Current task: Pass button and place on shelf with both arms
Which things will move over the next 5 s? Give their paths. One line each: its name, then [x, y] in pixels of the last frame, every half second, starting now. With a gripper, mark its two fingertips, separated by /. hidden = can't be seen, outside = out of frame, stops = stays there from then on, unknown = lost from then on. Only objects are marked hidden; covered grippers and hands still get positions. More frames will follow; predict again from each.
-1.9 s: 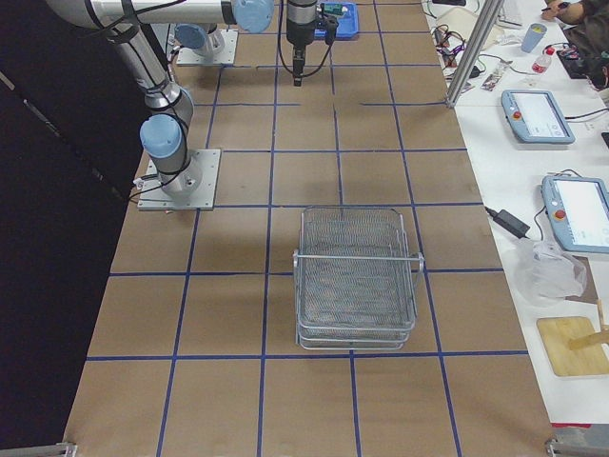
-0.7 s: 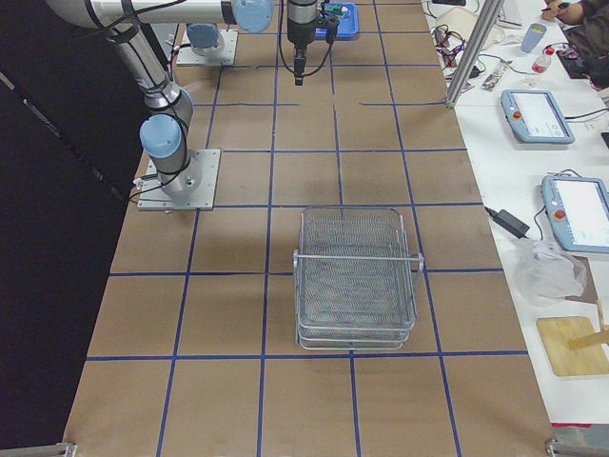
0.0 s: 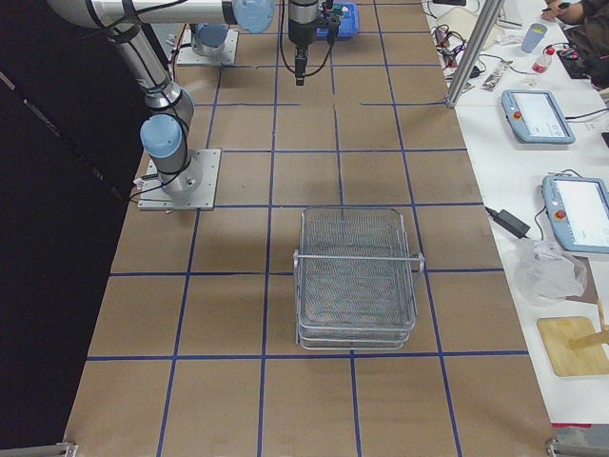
robot's left gripper: [327, 6]/[326, 16] [323, 13]/[321, 22] [323, 17]/[322, 22] [325, 14]/[325, 18] [332, 15]/[332, 18] [338, 35]/[339, 34] [338, 47]/[340, 44] [334, 53]/[337, 48] [330, 54]/[333, 49] [333, 48]/[336, 42] [333, 45]/[336, 38]
robot's right gripper: [302, 66]/[300, 84] [302, 66]/[300, 85] [302, 67]/[299, 86] [301, 67]/[299, 86] [304, 69]/[300, 88] [319, 66]/[305, 87] [338, 51]/[315, 70] [350, 52]/[323, 64] [362, 58]/[334, 66] [359, 56]/[330, 64] [353, 48]/[324, 55]

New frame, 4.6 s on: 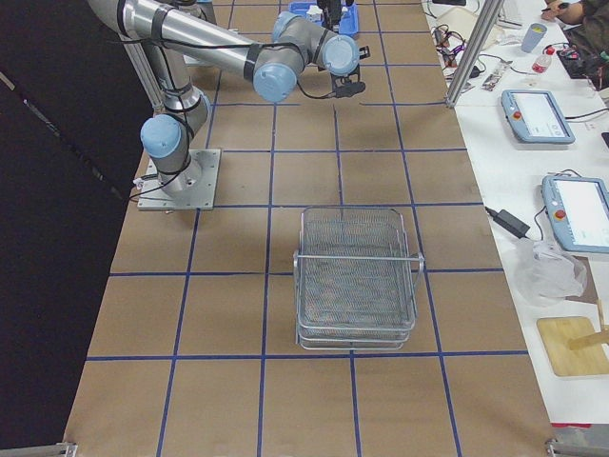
red-capped push button with blue base: hidden hidden hidden hidden hidden hidden hidden hidden hidden [344, 94] [348, 135]
robot's left gripper: [333, 48]/[337, 42] [333, 44]/[336, 38] [332, 42]/[335, 36] [331, 42]/[334, 36] [331, 42]/[334, 36] [331, 42]/[334, 35] [332, 41]/[335, 35] [331, 41]/[337, 28] [338, 33]/[346, 18] [352, 16]/[364, 4] [347, 11]/[359, 9]
robot's right gripper: [358, 55]/[330, 63] [352, 48]/[324, 54] [350, 45]/[322, 51] [349, 45]/[322, 51] [350, 48]/[323, 53] [348, 48]/[324, 52] [341, 49]/[331, 51] [341, 48]/[332, 50] [346, 55]/[336, 57] [349, 89]/[340, 95] [344, 136]/[338, 144]

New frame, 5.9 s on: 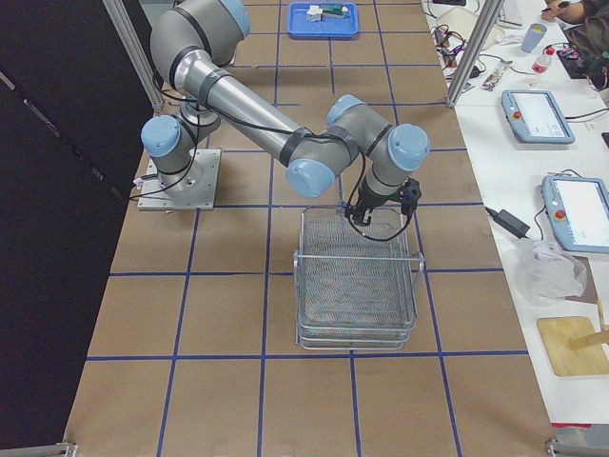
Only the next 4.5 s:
red-capped push button with blue base: [354, 212] [352, 220] [350, 227] [350, 230] stops
robot's right gripper: [357, 209]/[355, 219] [357, 218]/[355, 228] [354, 219]/[350, 238] [351, 212]/[345, 240] [353, 150]/[350, 175] [331, 87]/[328, 105] [306, 63]/[304, 81] [301, 57]/[300, 76] [304, 63]/[301, 82] [304, 63]/[300, 83]

